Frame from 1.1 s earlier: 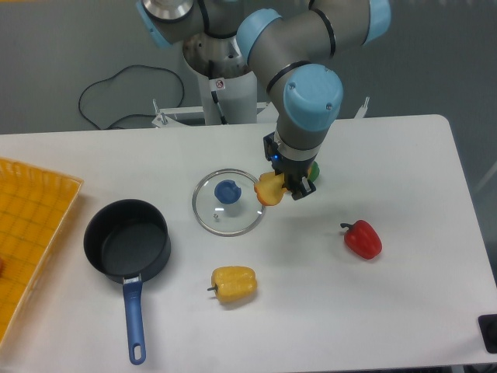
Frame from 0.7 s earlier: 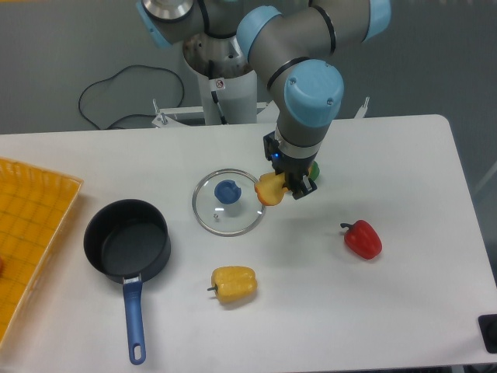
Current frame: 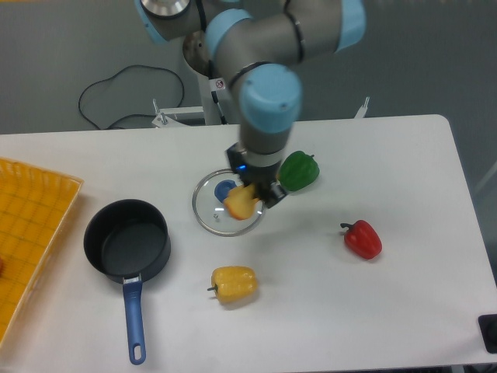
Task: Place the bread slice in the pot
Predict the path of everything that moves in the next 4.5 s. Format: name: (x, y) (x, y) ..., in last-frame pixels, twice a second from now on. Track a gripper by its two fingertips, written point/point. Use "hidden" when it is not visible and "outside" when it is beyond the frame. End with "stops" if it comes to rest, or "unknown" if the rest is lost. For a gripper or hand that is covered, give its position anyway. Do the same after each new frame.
yellow-orange bread slice: (250, 194) (191, 206) (148, 220) (134, 225) (124, 228) (116, 231) (121, 235) (132, 240) stops
gripper: (253, 198)/(247, 192) (191, 210)/(184, 204) (154, 226)/(146, 219) (131, 229)/(123, 222) (127, 233)/(116, 225) (128, 234)/(117, 226) (140, 243)/(109, 217) (139, 248)/(107, 222) (156, 251)/(122, 226) (258, 234)/(228, 201)

